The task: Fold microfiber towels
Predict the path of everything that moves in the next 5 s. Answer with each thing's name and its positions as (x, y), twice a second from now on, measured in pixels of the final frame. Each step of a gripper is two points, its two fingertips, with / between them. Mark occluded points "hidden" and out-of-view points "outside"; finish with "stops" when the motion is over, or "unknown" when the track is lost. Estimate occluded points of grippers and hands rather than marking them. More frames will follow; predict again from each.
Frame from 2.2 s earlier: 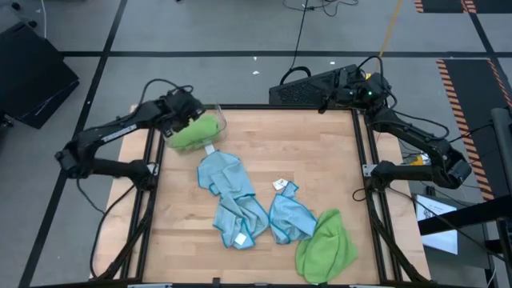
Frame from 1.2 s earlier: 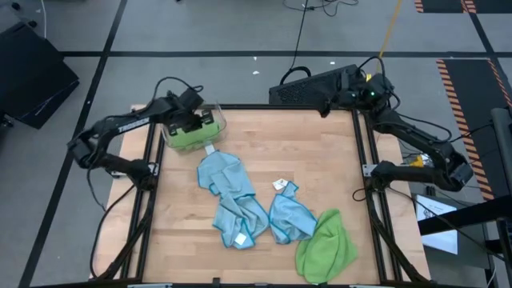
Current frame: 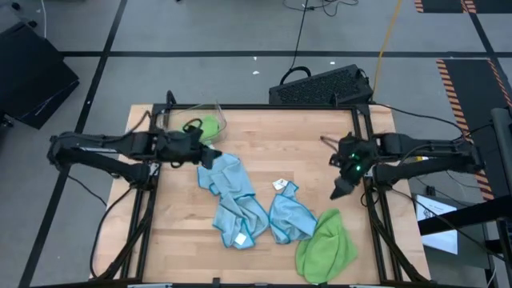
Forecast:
green microfiber towel: (326, 250) (326, 250) (326, 250) (326, 250) (326, 250) (319, 241) (311, 229) (304, 216) (301, 195) (298, 175) (295, 158)
robot's left gripper: (223, 153)/(223, 153) (250, 168)/(251, 168) (261, 182)/(262, 182) (262, 180)/(263, 181) (263, 178)/(265, 178) (263, 176)/(264, 177) (263, 175)/(265, 176) (263, 175)/(264, 176) (268, 174)/(269, 175) (273, 173)/(274, 174) (273, 173)/(274, 174)
robot's right gripper: (331, 200)/(335, 193) (336, 215)/(329, 203) (335, 222)/(329, 214) (332, 222)/(328, 216) (329, 223)/(326, 217) (326, 224)/(326, 223) (316, 213)/(316, 213) (316, 191)/(316, 191) (314, 158)/(314, 158) (312, 146)/(312, 146) (311, 139)/(311, 139)

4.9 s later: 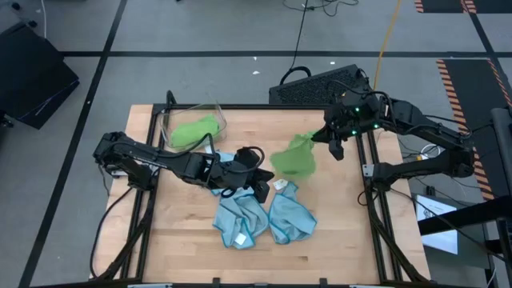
green microfiber towel: (295, 158) (293, 158) (296, 156) (302, 153) (313, 148) (309, 149) (308, 150) (309, 149) (310, 148) (309, 148) (306, 148)
robot's left gripper: (273, 173)/(274, 174) (273, 173)/(274, 174) (273, 173)/(274, 174) (274, 173)/(275, 174) (277, 172)/(278, 173) (288, 154)/(289, 155) (287, 148)/(288, 149) (291, 146)/(292, 148) (290, 148)/(290, 150) (287, 143)/(292, 155) (290, 155)/(290, 156)
robot's right gripper: (312, 139)/(312, 139) (306, 132)/(306, 131) (316, 128)/(316, 128) (324, 126)/(324, 126) (329, 126)/(329, 126) stops

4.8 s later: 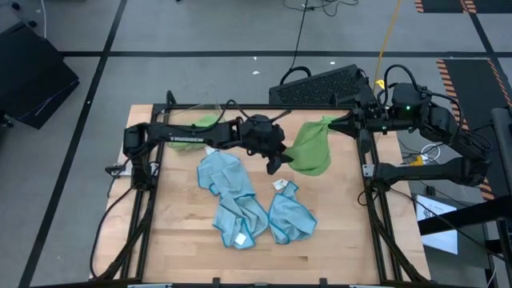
green microfiber towel: (310, 149) (300, 147) (236, 163) (242, 166) (245, 163) (247, 160) (248, 158) (248, 157) stops
robot's left gripper: (291, 152)/(293, 160) (271, 148)/(271, 149) (243, 140)/(243, 141) (237, 142)/(237, 143) (242, 139)/(242, 139) (242, 135)/(242, 136) (242, 133)/(242, 133) (242, 130)/(242, 130) stops
robot's right gripper: (328, 125)/(328, 125) (327, 126)/(327, 125) (312, 147)/(313, 144) (299, 160)/(299, 157) (297, 165)/(296, 161) (281, 183)/(280, 176) (275, 179)/(275, 166) (267, 180)/(270, 165) (259, 176)/(266, 163) (262, 164)/(269, 156) (268, 161)/(272, 157)

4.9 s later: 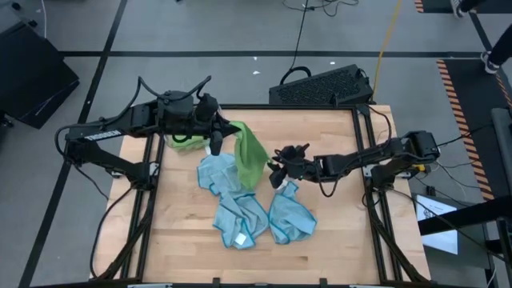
green microfiber towel: (250, 155) (249, 154) (249, 153) (249, 152) (253, 151) (266, 149) (283, 153) (289, 157) (287, 153) (290, 159) (292, 164)
robot's left gripper: (241, 126)/(242, 127) (241, 127)/(242, 127) (242, 127)/(242, 127) (241, 127)/(242, 127) (241, 127)/(241, 127) (238, 129)/(238, 130) (259, 138)/(259, 138) (257, 157)/(258, 158) (257, 145)/(257, 145) (253, 111)/(253, 111) (251, 160)/(251, 161)
robot's right gripper: (268, 163)/(272, 158) (270, 151)/(275, 148) (265, 153)/(268, 151) (263, 147)/(271, 143) (268, 146)/(269, 146) (300, 149)/(300, 149) (314, 145)/(314, 145) (322, 151)/(322, 151) (322, 137)/(322, 137) (326, 109)/(326, 109) (336, 145)/(336, 145)

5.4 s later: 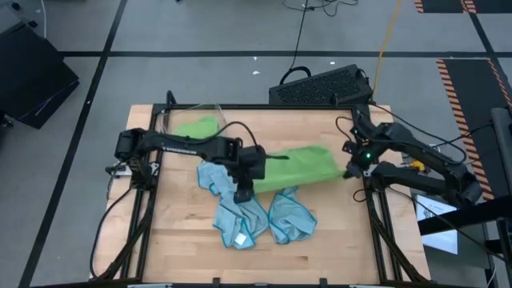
robot's left gripper: (252, 193)/(252, 194) (252, 184)/(252, 184) (253, 169)/(253, 169) (253, 161)/(253, 162) (252, 152)/(253, 157) (239, 162)/(246, 168) (245, 169)/(250, 178) (245, 169)/(250, 178) (246, 169)/(252, 178) (271, 163)/(276, 172) (297, 149)/(301, 158)
robot's right gripper: (344, 178)/(344, 178) (340, 166)/(340, 166) (331, 159)/(331, 159) (326, 153)/(328, 152) (324, 151)/(331, 149) (330, 152)/(337, 150) (333, 160)/(339, 157) (335, 162)/(339, 158) (335, 164)/(338, 160) (333, 161)/(337, 158) (332, 159)/(336, 157)

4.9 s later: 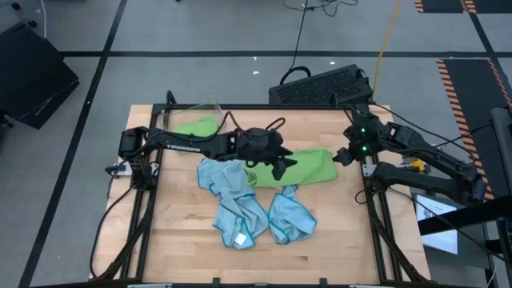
robot's left gripper: (293, 153)/(297, 161) (301, 142)/(304, 150) (272, 137)/(276, 146) (238, 153)/(244, 161) (237, 176)/(246, 179) (245, 184)/(256, 185) (247, 183)/(258, 184) (251, 180)/(259, 180) stops
robot's right gripper: (332, 160)/(336, 158) (332, 154)/(336, 153) (332, 149)/(336, 148) (327, 146)/(332, 145) (322, 148)/(326, 147) (322, 151)/(326, 150) (322, 152)/(326, 151) (322, 153)/(325, 151) (289, 149)/(293, 148) (264, 147)/(268, 142) (258, 155)/(260, 148)

